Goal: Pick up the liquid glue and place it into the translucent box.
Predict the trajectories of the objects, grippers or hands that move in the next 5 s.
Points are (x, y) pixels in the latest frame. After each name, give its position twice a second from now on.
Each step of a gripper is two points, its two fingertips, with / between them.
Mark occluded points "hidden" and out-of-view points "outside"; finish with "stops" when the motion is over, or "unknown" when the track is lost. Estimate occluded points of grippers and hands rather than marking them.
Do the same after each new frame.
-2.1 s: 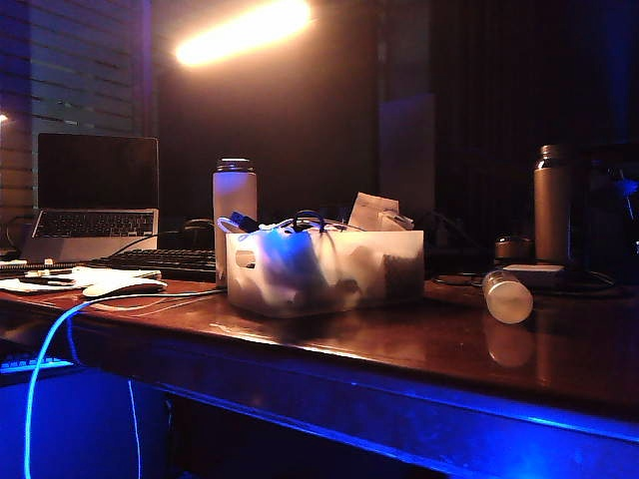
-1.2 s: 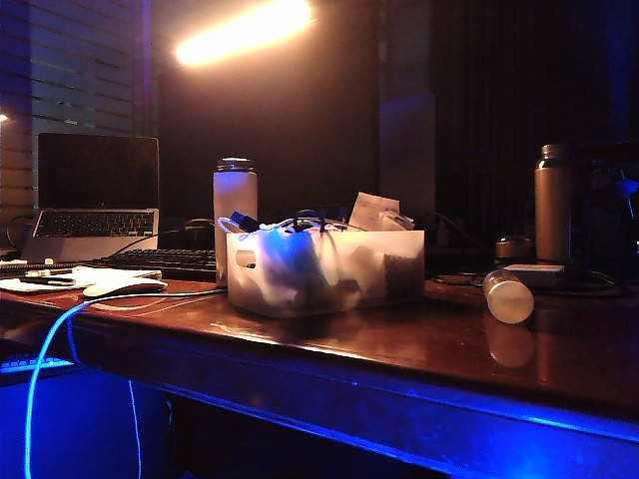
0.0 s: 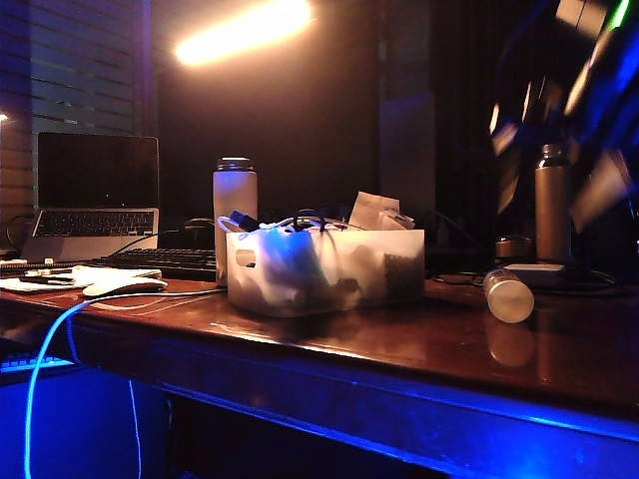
translucent liquid glue bottle: (507, 295) (506, 295) (504, 295) (502, 294) (495, 294) (489, 294) (488, 294) (491, 294) (496, 292) (479, 246) (440, 175)
black robot gripper: (499, 212)/(575, 231) (477, 280)/(550, 296) (456, 284)/(528, 294) (452, 287)/(515, 294) (458, 286)/(503, 288) (443, 250)/(499, 263) (443, 267)/(501, 280) (452, 285)/(499, 290) (464, 291)/(497, 288) (450, 245)/(481, 241) (417, 173)/(444, 169)

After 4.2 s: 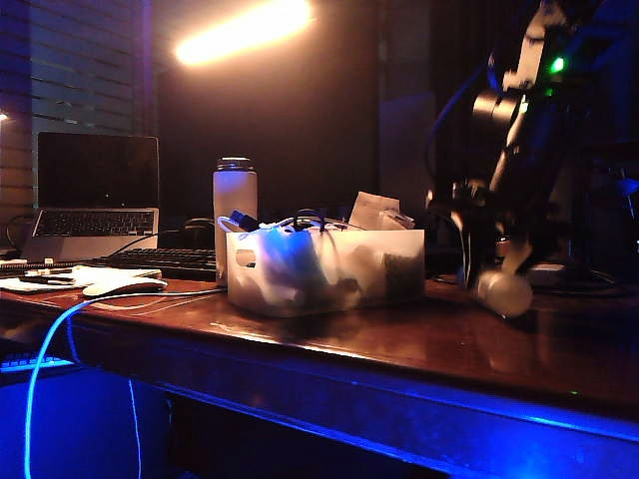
translucent liquid glue bottle: (498, 289) (463, 210) (408, 172) (366, 208) (346, 238) stops
black robot gripper: (466, 288)/(499, 285) (437, 208)/(466, 205) (387, 170)/(410, 165) (341, 193)/(366, 196) (309, 204)/(350, 224) (358, 129)/(404, 127) (404, 66)/(449, 42) outside outside outside (545, 214)/(551, 223)

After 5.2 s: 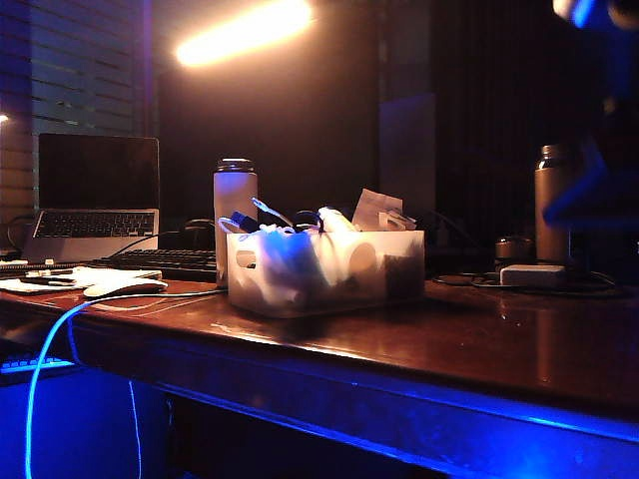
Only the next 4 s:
black robot gripper: (545, 214)/(551, 223) (570, 292)/(576, 299) (587, 346)/(593, 354) (573, 316)/(579, 327) outside outside outside outside outside

